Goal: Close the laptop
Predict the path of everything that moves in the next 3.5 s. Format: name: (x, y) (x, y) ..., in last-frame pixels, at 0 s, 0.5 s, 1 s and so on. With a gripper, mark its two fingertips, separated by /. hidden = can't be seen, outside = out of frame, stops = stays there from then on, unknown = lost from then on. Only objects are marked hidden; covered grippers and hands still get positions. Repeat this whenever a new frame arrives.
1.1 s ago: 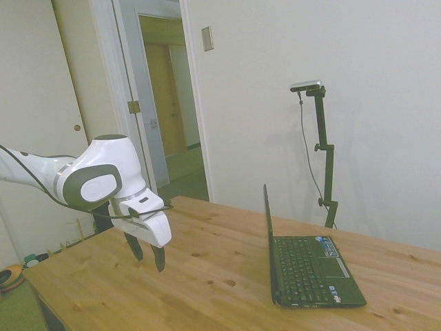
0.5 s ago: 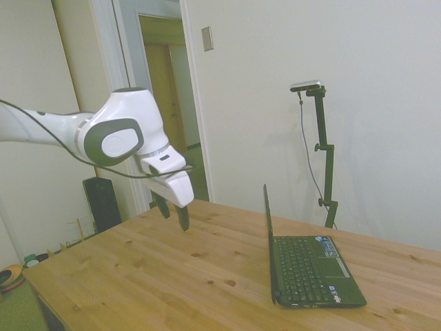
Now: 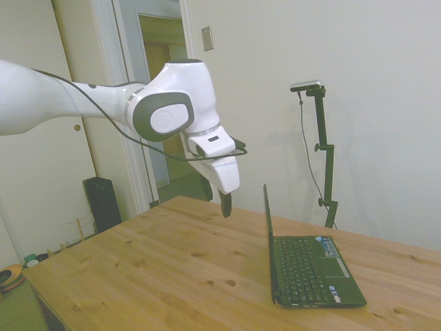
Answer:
black laptop: (303, 265) (303, 265) (303, 265) (304, 264) (307, 260) (311, 261) (313, 265) (316, 269)
gripper: (226, 212)/(211, 197) (245, 194)/(233, 179) (246, 200)/(241, 188) (269, 217)/(267, 211) (300, 228)/(300, 228) (316, 247)/(316, 247) (320, 257)/(320, 257) (321, 272)/(321, 272)

